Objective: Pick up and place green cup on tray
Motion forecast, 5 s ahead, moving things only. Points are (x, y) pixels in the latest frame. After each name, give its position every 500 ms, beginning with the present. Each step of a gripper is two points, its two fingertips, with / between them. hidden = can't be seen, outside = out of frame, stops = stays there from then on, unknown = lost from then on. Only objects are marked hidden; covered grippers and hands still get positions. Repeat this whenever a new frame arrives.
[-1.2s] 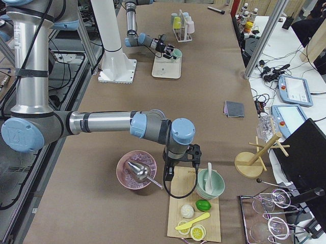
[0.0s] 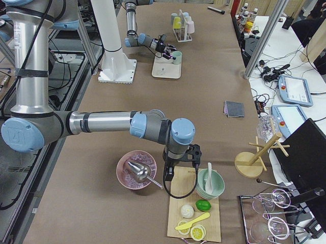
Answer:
robot's left gripper: (178, 53)/(176, 59) (178, 51)/(176, 58) (180, 44)/(177, 50) (183, 32)/(179, 37) (195, 22)/(191, 28) (206, 9)/(204, 16) outside/(206, 2) outside outside outside outside

